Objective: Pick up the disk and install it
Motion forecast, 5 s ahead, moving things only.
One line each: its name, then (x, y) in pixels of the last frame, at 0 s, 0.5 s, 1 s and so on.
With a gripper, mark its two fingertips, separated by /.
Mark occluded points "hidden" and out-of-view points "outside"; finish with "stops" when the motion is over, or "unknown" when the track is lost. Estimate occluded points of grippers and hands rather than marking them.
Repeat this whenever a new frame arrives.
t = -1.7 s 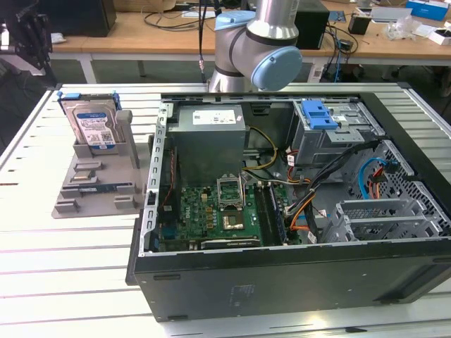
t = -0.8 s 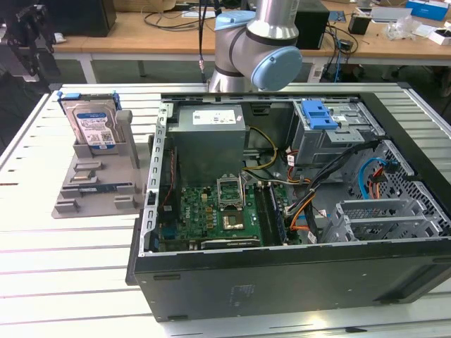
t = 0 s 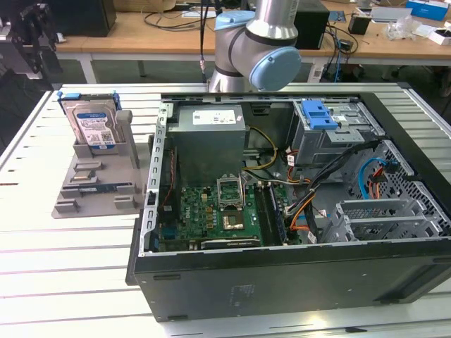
black two-finger gripper: (48, 89)/(61, 75) (53, 88)/(65, 73) (57, 89)/(68, 73) (58, 91)/(69, 75) (60, 94)/(71, 79) (63, 99)/(74, 83) (68, 105)/(78, 89) (72, 109)/(81, 93) (75, 113)/(84, 97) (77, 116)/(86, 100) (79, 119)/(87, 104)

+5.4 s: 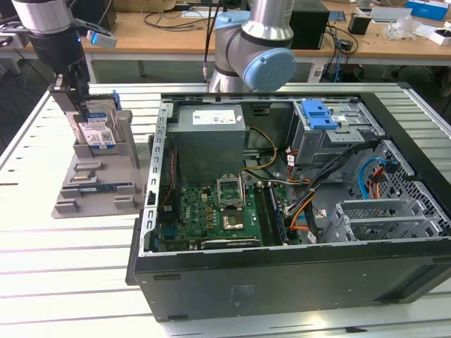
hard disk in blue caddy: (93, 123) (94, 122) (94, 122) (94, 122) (94, 122) (94, 121) (94, 120) (93, 118) (92, 114) (90, 109) (89, 105)
black two-finger gripper: (81, 122)/(89, 106) (82, 120)/(87, 109) (83, 118)/(86, 111) (83, 118)/(86, 111) (83, 118)/(86, 111) (83, 118)/(86, 110) (83, 117)/(85, 109) (82, 114)/(85, 106) (80, 109)/(83, 102) (78, 105)/(81, 97) (76, 100)/(79, 92)

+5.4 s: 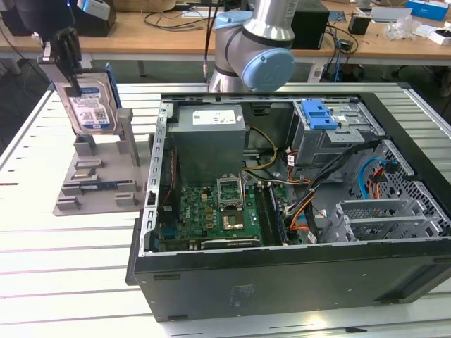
hard disk in blue caddy: (87, 101) (86, 97) (84, 92) (83, 87) (81, 82) (79, 75) (77, 71) (75, 63) (72, 55) (70, 47) (67, 39)
black two-finger gripper: (74, 96)/(78, 88) (72, 90)/(75, 83) (70, 85)/(73, 78) (68, 80)/(71, 72) (66, 74)/(69, 67) (62, 67)/(66, 60) (60, 62)/(64, 55) (57, 53)/(61, 46) (53, 44)/(57, 38) (49, 34)/(54, 28) (46, 24)/(50, 19)

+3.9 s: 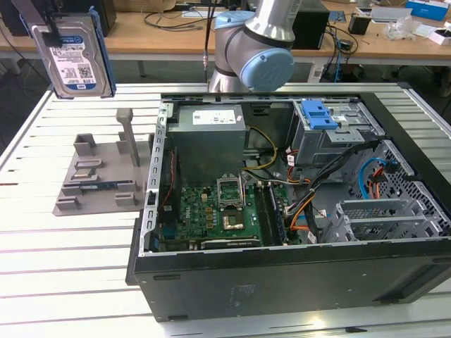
hard disk in blue caddy: (73, 57) (70, 49) (68, 41) (65, 33) (63, 25) (61, 20) (59, 14) (58, 11) (56, 8) (55, 5) (54, 4)
black two-finger gripper: (54, 46)/(58, 39) (50, 36)/(54, 30) (47, 26)/(51, 21) (43, 17)/(47, 11) (39, 7)/(43, 2) (37, 2)/(41, 0) outside outside outside outside outside

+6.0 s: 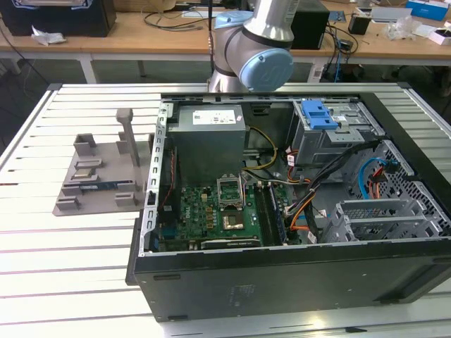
hard disk in blue caddy: (51, 1) (53, 2) (55, 2) (65, 2) (87, 3) (115, 5) (139, 6) (156, 7) (173, 8) (191, 10) (207, 12)

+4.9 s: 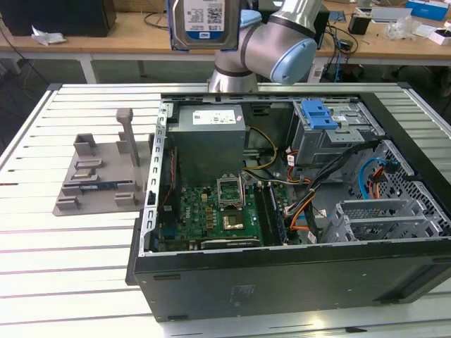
hard disk in blue caddy: (204, 11) (219, 15) (232, 20) (240, 24) (245, 26) (248, 28) (252, 30) (255, 32) (257, 34) (260, 37) (263, 39)
black two-finger gripper: outside outside outside outside outside outside (243, 8)/(242, 2) (246, 10)/(245, 4) (248, 12)/(247, 6) (251, 14)/(250, 8) (254, 17)/(253, 10)

